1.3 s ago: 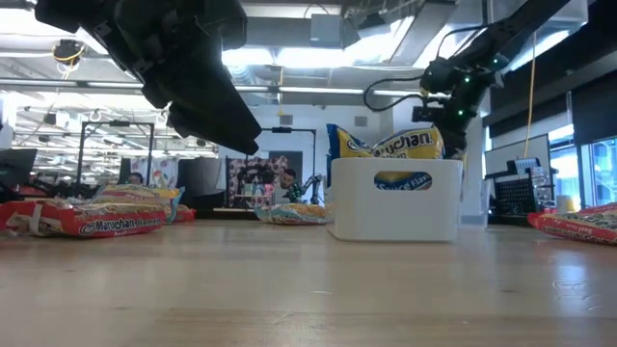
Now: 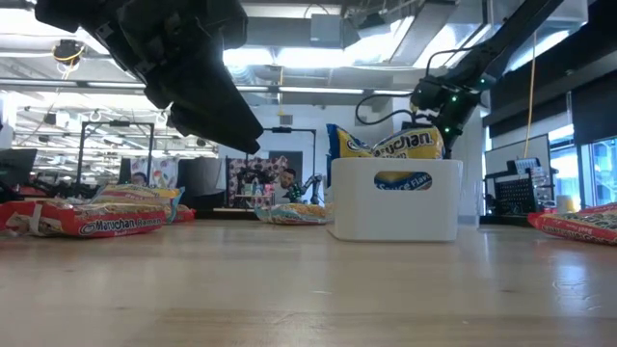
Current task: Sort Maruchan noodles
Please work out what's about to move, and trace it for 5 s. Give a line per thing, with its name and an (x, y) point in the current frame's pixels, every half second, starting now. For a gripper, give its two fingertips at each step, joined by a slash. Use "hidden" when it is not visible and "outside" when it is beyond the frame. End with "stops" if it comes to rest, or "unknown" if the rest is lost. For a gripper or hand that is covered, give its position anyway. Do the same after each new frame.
light blue shrimp ramen packet: (138, 203) (138, 203) (138, 203) (138, 203) (139, 203) (140, 202) (176, 206) (223, 213) (252, 221) (286, 235) (333, 247)
robot's left gripper: (259, 148)/(262, 135) (259, 148)/(262, 135) (261, 146)/(265, 131) (242, 115)/(252, 101) (145, 153)/(159, 160) (132, 192)/(145, 201) (164, 207)/(177, 212) (230, 207)/(241, 198) (219, 210)/(220, 195) (233, 219)/(224, 190) (310, 83)/outside
robot's right gripper: (413, 180)/(413, 176) (411, 179)/(412, 174) (398, 130)/(401, 127) (414, 35)/(398, 59) (427, 72)/(410, 92) (428, 86)/(412, 105) (426, 87)/(411, 105) (423, 82)/(410, 102) outside/(442, 35) outside/(535, 17) outside/(486, 81)

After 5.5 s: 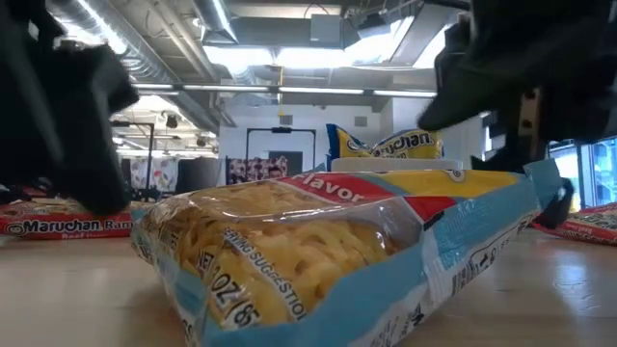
light blue shrimp ramen packet: (333, 247) (376, 254) (417, 246) (442, 227) (432, 163) (474, 52) (443, 82) (430, 126) (431, 159) hidden hidden
robot's left gripper: (131, 210)/(76, 185) (202, 240)/(197, 232) (240, 285)/(247, 283) (255, 277)/(266, 269) (131, 216)/(86, 187) (135, 148)/(85, 108) (236, 95)/(212, 65) (237, 89)/(219, 67) (245, 119)/(234, 99) (249, 112)/(239, 89) (250, 111)/(239, 88)
robot's right gripper: (416, 118)/(430, 213) (373, 151)/(396, 247) (315, 135)/(348, 242) (317, 147)/(336, 213) (374, 79)/(370, 111) (456, 5)/(446, 25) (417, 74)/(417, 75) (418, 123)/(416, 120) (422, 163)/(419, 161) (422, 188)/(418, 186) (422, 190)/(415, 185)

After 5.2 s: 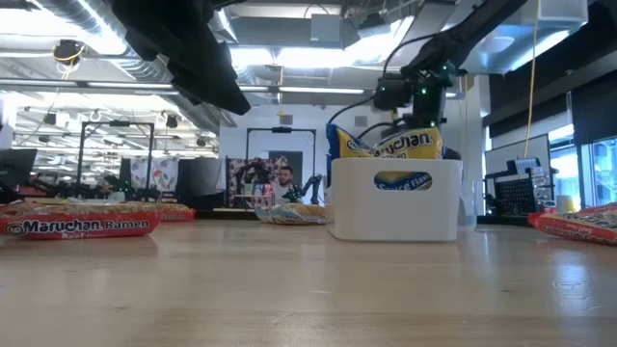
light blue less-sodium beef ramen packet: hidden hidden hidden hidden hidden hidden hidden hidden (565, 244) (516, 249) (492, 248)
robot's left gripper: (248, 109)/(235, 84) (252, 107)/(239, 83) (258, 107)/(250, 84) (259, 122)/(252, 103) (248, 121)/(239, 86) (236, 151)/(200, 62) (259, 126)/(230, 10) (268, 129)/(250, 30) (277, 118)/(265, 17) (402, 62)/outside (377, 271)/(428, 261)
robot's right gripper: (423, 184)/(414, 176) (420, 176)/(410, 165) (419, 128)/(415, 120) (514, 73)/(506, 92) outside outside outside outside (481, 111)/(454, 163) (497, 117)/(484, 134) (562, 214)/(530, 218)

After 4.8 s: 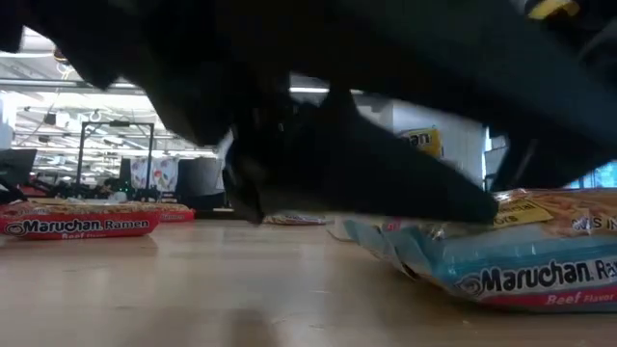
light blue less-sodium beef ramen packet: (516, 249) (457, 246) (461, 246) (465, 246) (469, 246) (477, 242) (478, 234) (472, 230) (472, 239) (469, 253) (468, 255)
robot's left gripper: (486, 199)/(588, 130) (320, 205)/(351, 190) (311, 165)/(337, 125) (335, 272)/(373, 276) (349, 266)/(383, 277) (379, 269)/(411, 284) (404, 252)/(439, 259) (400, 254)/(434, 266) (373, 270)/(401, 289) (270, 208)/(262, 187) (350, 148)/(381, 111)
robot's right gripper: (505, 197)/(490, 197) outside/(570, 173) (556, 114)/(540, 179) (525, 164)/(531, 251) (465, 177)/(486, 260) (432, 140)/(449, 228) (430, 136)/(443, 239) (438, 128)/(436, 223) (440, 121)/(434, 184) (498, 130)/(490, 235) (530, 186)/(520, 272)

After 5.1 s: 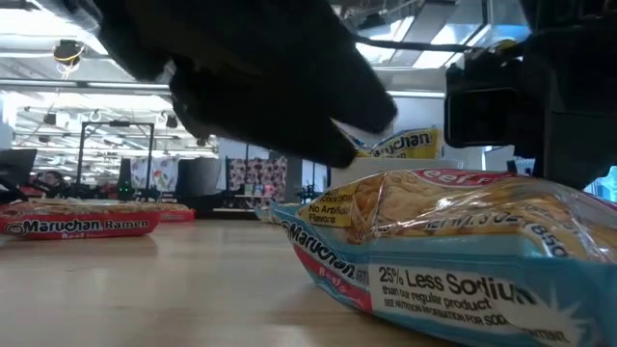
light blue less-sodium beef ramen packet: (468, 255) (460, 262) (458, 260) (451, 260) (440, 258) (431, 260) (427, 221) (419, 42) (383, 47) (410, 114) (434, 159)
robot's left gripper: (353, 156)/(384, 125) (355, 212)/(390, 199) (348, 221)/(381, 211) (345, 224)/(376, 214) (344, 224)/(376, 214) (336, 225)/(365, 216) (239, 93)/(222, 34) outside (223, 34)/(212, 7) (220, 88)/(217, 74) (226, 91)/(226, 79)
robot's right gripper: (521, 188)/(510, 270) (514, 168)/(507, 256) (500, 143)/(499, 232) (467, 164)/(478, 260) (393, 127)/(411, 261) (391, 169)/(400, 241) (417, 138)/(413, 177) (403, 9)/(397, 31) (366, 31)/(367, 35) (412, 101)/(413, 99) (435, 155)/(434, 154)

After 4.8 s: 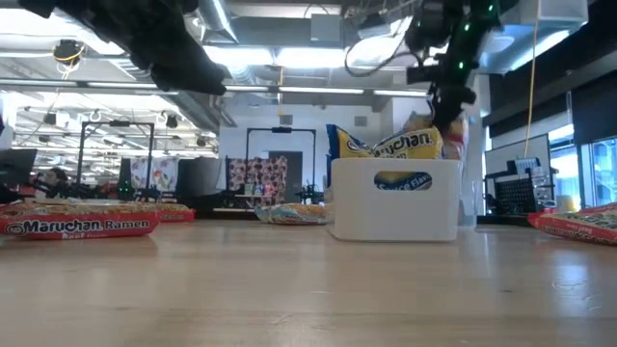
light blue less-sodium beef ramen packet: (434, 149) (434, 174) (436, 187) stops
light blue less-sodium ramen packet: (294, 214) (294, 214) (294, 214) (294, 214) (293, 214) (289, 214) (285, 215) (261, 217) (224, 221) (223, 244) (292, 271)
robot's left gripper: (226, 90)/(225, 78) (226, 91)/(226, 79) (226, 91)/(224, 78) (226, 91)/(224, 78) (258, 102)/(265, 92) (297, 166)/(309, 161) (284, 209)/(296, 207) (242, 205)/(252, 207) (229, 207)/(234, 210) (243, 219)/(241, 217) (388, 136)/(387, 102)
robot's right gripper: (431, 134)/(430, 133) (431, 175)/(430, 174) (432, 190)/(430, 187) (437, 169)/(432, 164) (423, 138)/(423, 137) (448, 147)/(446, 140) (445, 143)/(443, 137) (446, 143)/(444, 139) (460, 139)/(455, 140) (531, 76)/(509, 99) outside/(559, 24)

